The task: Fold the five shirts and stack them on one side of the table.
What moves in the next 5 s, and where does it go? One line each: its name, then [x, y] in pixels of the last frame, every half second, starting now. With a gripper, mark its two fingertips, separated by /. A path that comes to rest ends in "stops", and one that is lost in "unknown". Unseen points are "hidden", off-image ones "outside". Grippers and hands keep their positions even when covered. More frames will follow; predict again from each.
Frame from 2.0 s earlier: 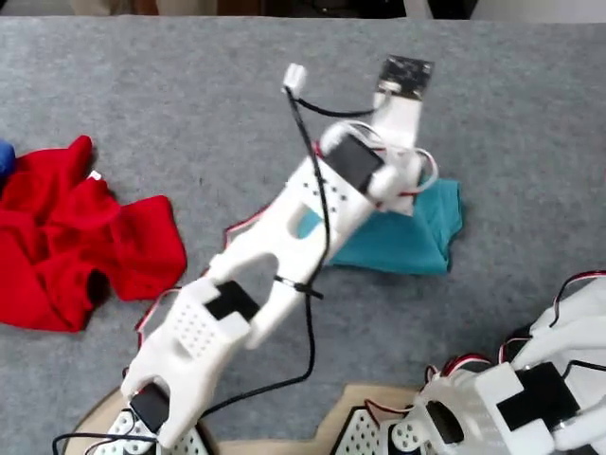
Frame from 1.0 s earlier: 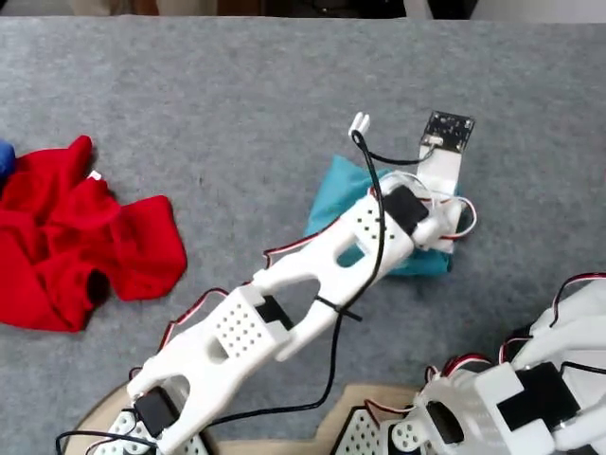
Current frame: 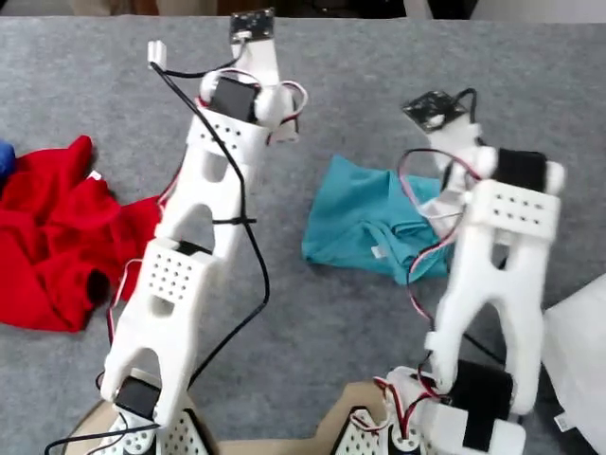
left gripper: [264, 143]/[292, 137] [243, 140]/[270, 133] [251, 164]/[275, 162] [226, 196]/[246, 201] [235, 208]/[254, 210] [243, 221]/[262, 219] [246, 226]/[265, 223] stops
right gripper: [435, 232]/[452, 224] [423, 239]/[439, 231] [419, 237]/[431, 231] [445, 202]/[454, 197] [436, 207]/[448, 201] [427, 212]/[442, 205] [422, 210]/[438, 203] [420, 203]/[436, 197] [418, 196]/[434, 191] [419, 219]/[434, 214] [422, 261]/[437, 257]

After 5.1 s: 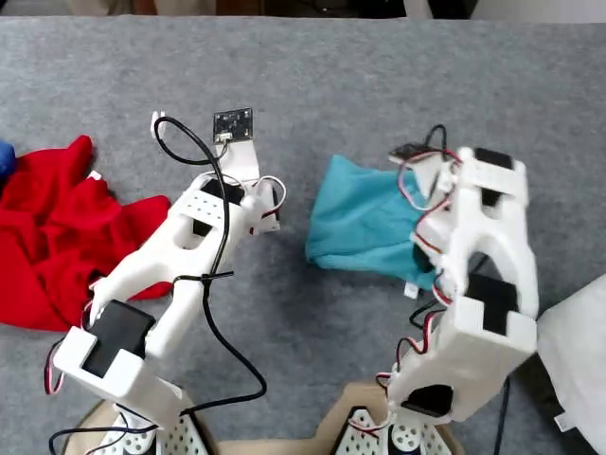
teal shirt: [386, 224] [387, 224] [387, 224] [387, 224] [387, 224] [387, 225] [396, 234] [396, 234] [396, 234] [403, 228] [405, 228]
left gripper: [247, 227]/[266, 224] [247, 227]/[266, 224] [247, 227]/[266, 224] [247, 227]/[266, 224] [247, 227]/[266, 224] [247, 227]/[266, 224] [247, 227]/[266, 224] [247, 227]/[266, 224] [311, 204]/[330, 200] [341, 191]/[356, 188] [347, 192]/[359, 190]
right gripper: [423, 269]/[437, 265] [426, 226]/[442, 222] [410, 207]/[426, 203] [410, 203]/[425, 200] [419, 213]/[434, 209] [429, 249]/[443, 246] [451, 275]/[465, 269] [456, 258]/[474, 251] [447, 235]/[463, 228] [440, 213]/[455, 207] [446, 230]/[461, 224]

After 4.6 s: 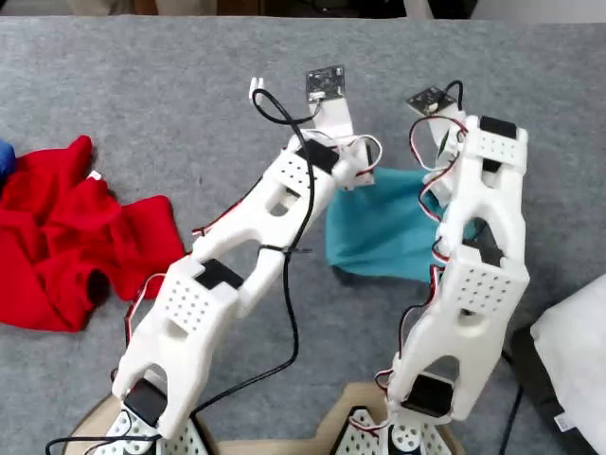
teal shirt: [405, 227] [405, 228] [405, 229] [403, 230] [399, 229] [396, 228] [396, 228] [396, 228] [395, 229] [395, 224] [419, 227]
left gripper: [345, 190]/[358, 187] [347, 193]/[360, 190] [350, 196]/[362, 194] [350, 197]/[361, 195] [345, 193]/[357, 191] [341, 190]/[353, 187] [336, 183]/[354, 180] [306, 159]/[329, 155] [256, 132]/[278, 123] [224, 119]/[246, 107] [192, 108]/[215, 93]
right gripper: [438, 209]/[454, 203] [447, 235]/[463, 229] [457, 261]/[472, 255] [459, 279]/[474, 272] [452, 283]/[467, 277] [444, 288]/[459, 282] [456, 273]/[476, 265] [430, 259]/[464, 260] [419, 271]/[450, 275] [431, 257]/[451, 260] [441, 246]/[452, 247]

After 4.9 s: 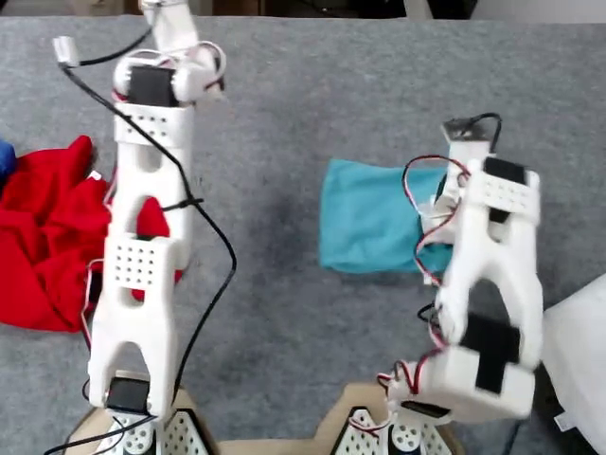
teal shirt: [396, 219] [514, 257] [587, 289] [597, 307] [601, 270] [573, 234] [593, 294] [600, 324] [601, 334] [600, 340] [599, 341]
left gripper: [198, 109]/[221, 94] [168, 105]/[191, 87] [154, 101]/[177, 82] [160, 97]/[182, 78] [160, 97]/[183, 78] [154, 97]/[177, 78] [152, 97]/[174, 78] [177, 97]/[200, 79] [184, 98]/[206, 80] [165, 96]/[187, 77] [158, 96]/[181, 77]

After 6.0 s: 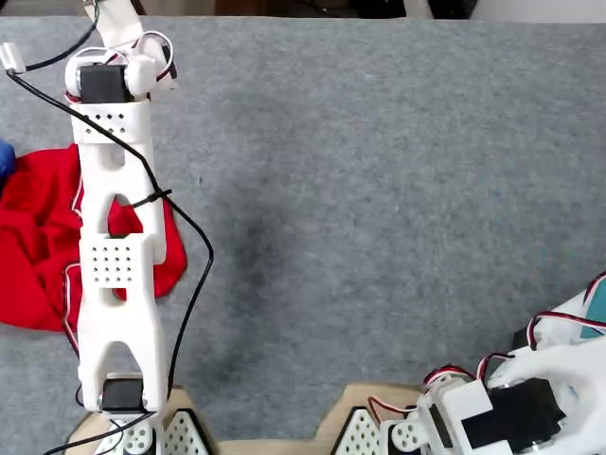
blue shirt: [3, 159] [3, 159] [3, 159] [3, 159] [3, 159] [3, 159] [3, 159] [4, 157] [45, 99] [199, 123] [278, 206]
left gripper: [153, 98]/[176, 79] [153, 98]/[176, 79] [153, 98]/[176, 79] [114, 108]/[135, 88] [74, 118]/[95, 97] outside outside outside [34, 80]/[42, 74] [209, 91]/[218, 85] [294, 145]/[328, 128]
right gripper: outside outside [587, 334]/[604, 328] [582, 334]/[601, 328] [577, 334]/[598, 328] [538, 308]/[560, 302] [476, 264]/[498, 258] [472, 263]/[493, 256] [470, 265]/[491, 259] stops

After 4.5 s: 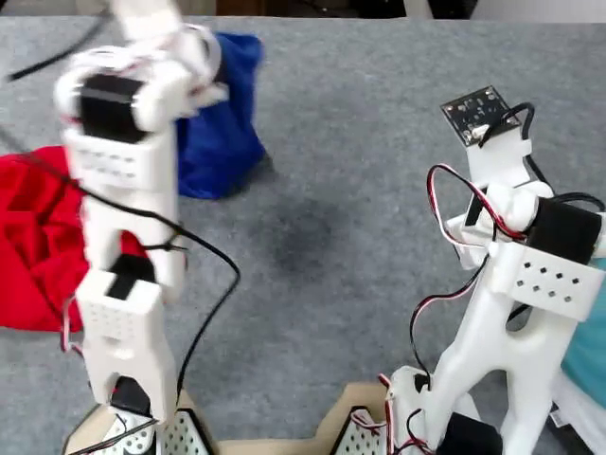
blue shirt: [199, 123] [278, 206] [278, 204] [278, 204] [278, 204] [283, 202] [287, 200] [292, 198] [316, 199] [336, 200] [336, 200]
red shirt: [78, 239] [78, 239] [78, 239] [78, 239] [78, 239] [66, 238] [55, 236] [44, 235] [26, 239] [11, 243] [8, 246]
left gripper: [209, 91]/[218, 85] [294, 145]/[328, 128] [82, 189]/[103, 176] [0, 249]/[11, 235] outside outside outside [24, 214]/[33, 208] outside outside [157, 196]/[187, 196]
right gripper: [468, 266]/[490, 260] [468, 266]/[490, 260] [446, 257]/[467, 248] [398, 239]/[417, 227] [395, 218]/[418, 205] [379, 203]/[397, 192] [363, 188]/[376, 180] [347, 173]/[355, 168] [385, 158]/[400, 150] [399, 150]/[419, 139] [309, 168]/[329, 159]

